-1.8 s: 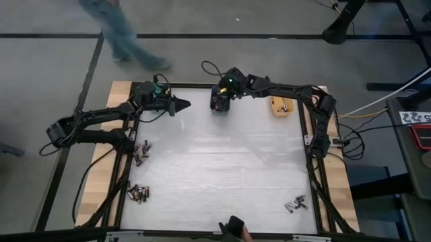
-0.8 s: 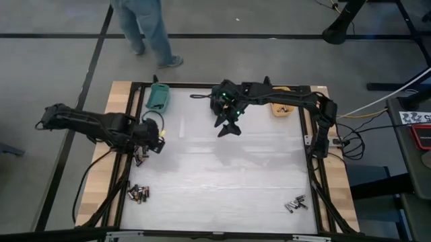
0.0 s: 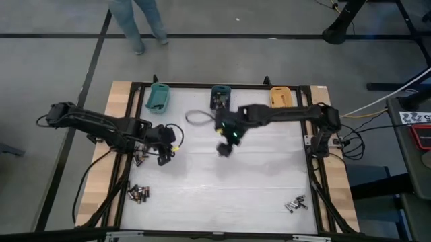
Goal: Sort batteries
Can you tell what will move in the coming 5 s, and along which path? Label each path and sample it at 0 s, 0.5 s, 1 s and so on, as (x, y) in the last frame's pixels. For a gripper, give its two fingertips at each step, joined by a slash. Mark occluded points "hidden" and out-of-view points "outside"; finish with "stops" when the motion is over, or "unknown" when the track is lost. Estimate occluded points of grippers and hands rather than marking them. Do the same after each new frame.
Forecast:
robot's left gripper: (173, 147)/(174, 151) (180, 148)/(180, 153) (189, 149)/(189, 154) (188, 148)/(189, 153) (188, 147)/(189, 152) (188, 147)/(189, 152) (188, 147)/(189, 151) (190, 147)/(191, 151) (193, 145)/(193, 150) (193, 130)/(193, 134) (196, 118)/(198, 120)
robot's right gripper: (219, 156)/(225, 148) (270, 203)/(275, 190) (286, 217)/(294, 206) (290, 214)/(299, 205) (282, 217)/(292, 209) (282, 215)/(289, 208) (284, 211)/(286, 209) (270, 198)/(270, 198) (267, 142)/(268, 142) (281, 104)/(282, 104) (280, 102)/(281, 102)

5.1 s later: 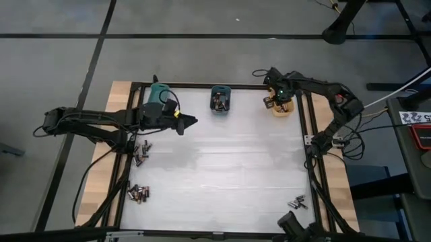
robot's left gripper: (195, 118)/(197, 120) (195, 122)/(197, 124) (187, 130)/(189, 134) (188, 130)/(190, 134) (189, 125)/(191, 130) (189, 125)/(191, 129) (189, 124)/(191, 127) (192, 123)/(194, 126) stops
robot's right gripper: (280, 103)/(281, 103) (279, 103)/(286, 100) (267, 114)/(274, 110) (273, 155)/(280, 151) (277, 187)/(283, 182) (287, 207)/(293, 201) (291, 212)/(296, 205) (289, 205)/(292, 201) (278, 191)/(281, 187) (269, 177)/(275, 171) (280, 180)/(286, 174)

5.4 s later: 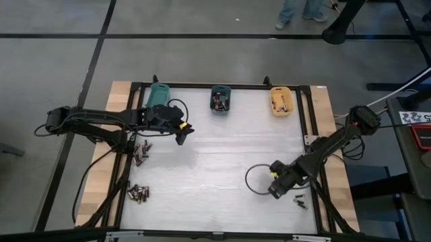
robot's left gripper: (192, 126)/(194, 130) (192, 127)/(194, 130) (192, 128)/(194, 131) (193, 127)/(195, 131) (193, 128)/(195, 132) (202, 114)/(204, 118) (203, 109)/(204, 113) (202, 110)/(203, 114) (202, 110)/(203, 114) (202, 111)/(203, 115) (203, 122)/(204, 126)
robot's right gripper: (277, 190)/(283, 184) (281, 198)/(287, 192) (283, 191)/(283, 190) (288, 180)/(288, 180) (273, 166)/(276, 165) (263, 183)/(270, 178) (267, 195)/(273, 190) (267, 194)/(273, 190) (267, 190)/(268, 189) (274, 144)/(275, 144) (283, 107)/(283, 107)

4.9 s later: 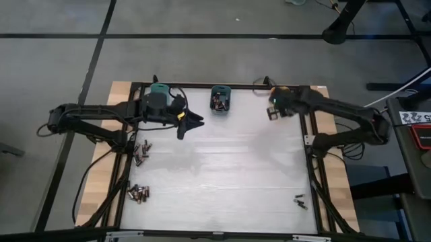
robot's left gripper: (203, 119)/(204, 123) (203, 131)/(203, 135) (200, 137)/(201, 142) (169, 163)/(170, 167) (144, 183)/(145, 189) (139, 182)/(140, 195) (137, 181)/(138, 197) (138, 180)/(138, 196) (138, 181)/(138, 196) (138, 184)/(138, 194) (144, 178)/(144, 188)
robot's right gripper: (283, 112)/(283, 112) (281, 105)/(282, 105) (276, 104)/(281, 102) (263, 95)/(268, 93) (254, 110)/(258, 106) stops

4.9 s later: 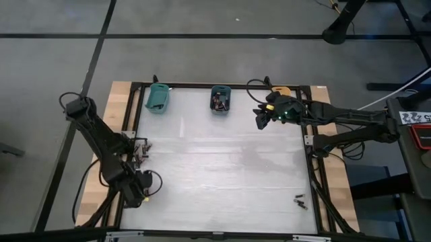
robot's left gripper: (139, 183)/(139, 193) (173, 142)/(177, 152) (209, 102)/(214, 108) (217, 97)/(223, 102) (218, 97)/(222, 103) (215, 96)/(222, 101) (213, 99)/(221, 106) (189, 129)/(190, 144) (155, 174)/(151, 191) (147, 184)/(147, 200) (147, 181)/(148, 197)
robot's right gripper: (253, 110)/(258, 106) (253, 109)/(258, 106) (252, 110)/(257, 107) (245, 124)/(250, 121) (244, 129)/(249, 125) stops

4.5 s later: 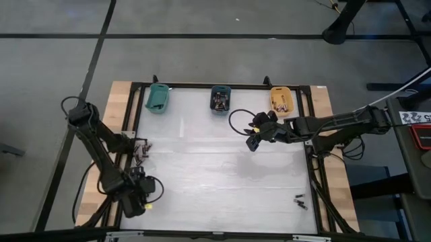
robot's left gripper: (147, 184)/(147, 200) (147, 181)/(148, 197) (148, 182)/(148, 198) (149, 183)/(149, 199) (152, 187)/(152, 203) (152, 186)/(154, 199) (152, 189)/(153, 195) (157, 191)/(158, 193) (165, 189)/(165, 190) (191, 143)/(192, 144) (213, 103)/(214, 103)

